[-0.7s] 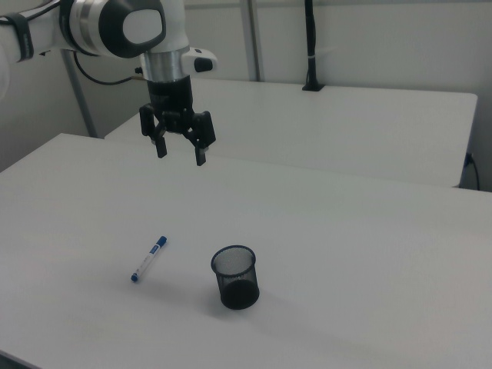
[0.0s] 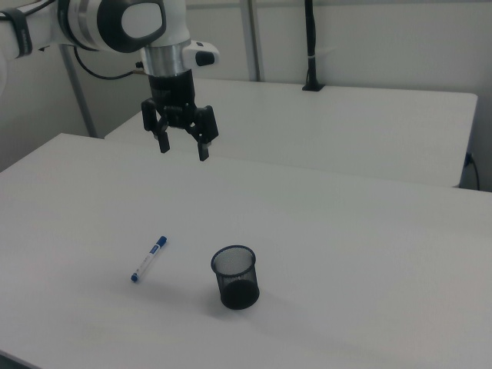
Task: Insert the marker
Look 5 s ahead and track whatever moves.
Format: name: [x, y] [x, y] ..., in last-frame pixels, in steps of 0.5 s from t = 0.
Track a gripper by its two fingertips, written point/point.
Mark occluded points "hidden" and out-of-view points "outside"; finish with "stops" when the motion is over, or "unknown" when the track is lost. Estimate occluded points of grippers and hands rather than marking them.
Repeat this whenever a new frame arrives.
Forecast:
blue and white marker: [149, 259] [149, 259] [149, 259] [149, 259] [149, 259] [149, 258] [149, 257] [149, 256] [171, 246] [200, 234] [229, 221]
gripper: [204, 159]/[168, 152] [208, 161]/[172, 153] [208, 159]/[172, 151] [198, 170]/[163, 163] [167, 201]/[137, 198] [168, 230]/[147, 229] [167, 244]/[153, 243] [161, 243]/[155, 243] [173, 197]/[167, 196] [220, 156]/[213, 155] [246, 181]/[239, 180]

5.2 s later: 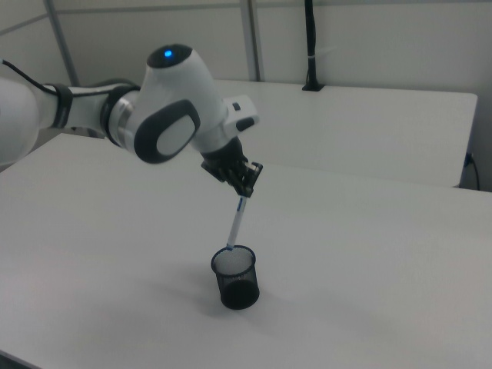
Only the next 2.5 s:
blue and white marker: [238, 218] [239, 235] [240, 250] [238, 258] [236, 266] [235, 268]
gripper: [250, 192]/[243, 191] [255, 214]/[249, 213] [257, 224]/[249, 222] [252, 226]/[217, 216] [198, 178]/[162, 164] [180, 163]/[146, 155]

